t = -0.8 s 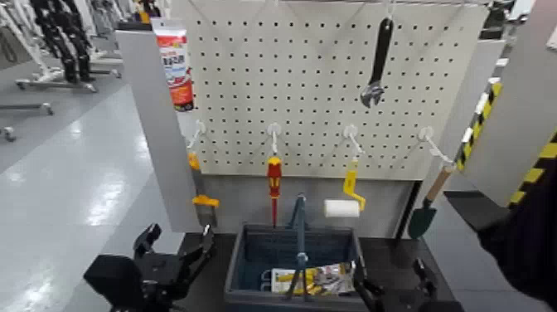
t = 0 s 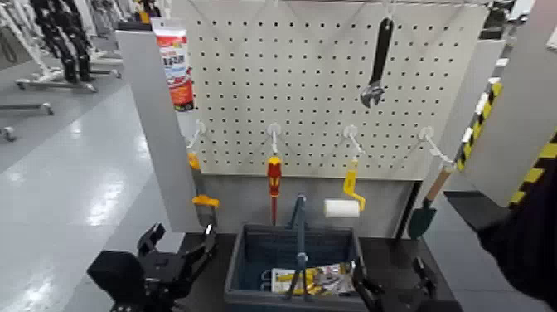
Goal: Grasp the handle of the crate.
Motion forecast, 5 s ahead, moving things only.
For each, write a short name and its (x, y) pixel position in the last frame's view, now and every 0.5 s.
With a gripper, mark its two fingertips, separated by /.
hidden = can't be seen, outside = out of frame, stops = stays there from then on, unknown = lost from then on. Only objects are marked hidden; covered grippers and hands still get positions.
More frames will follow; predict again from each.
robot's left gripper: (164, 229)/(213, 231) (174, 226)/(220, 229) (203, 222)/(241, 224) (235, 225)/(263, 216) (272, 235)/(286, 219) (287, 238)/(291, 215) (291, 232)/(291, 207) (298, 228)/(294, 201) (305, 224)/(302, 204) (307, 222)/(306, 216) (306, 223)/(306, 221)
robot's right gripper: (361, 263)/(417, 263) (360, 264)/(417, 264) (360, 264)/(416, 264) (358, 263)/(414, 263) (357, 263)/(412, 263) (355, 262)/(411, 261) (353, 261)/(408, 261) stops

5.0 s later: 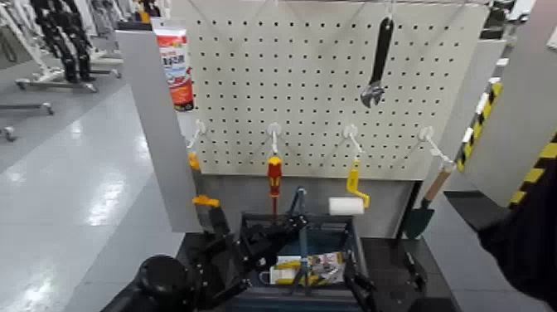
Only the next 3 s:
dark blue-grey crate with handle: (297, 257) (302, 260) (306, 269) (310, 281) (315, 290) stops
packaged yellow-handled pliers: (308, 269) (309, 277) (312, 292) (314, 307) hidden hidden hidden
robot's left gripper: (306, 223)/(306, 221) (309, 224)/(309, 223) (315, 226)/(314, 224) (317, 241)/(316, 239) (325, 254)/(324, 252) stops

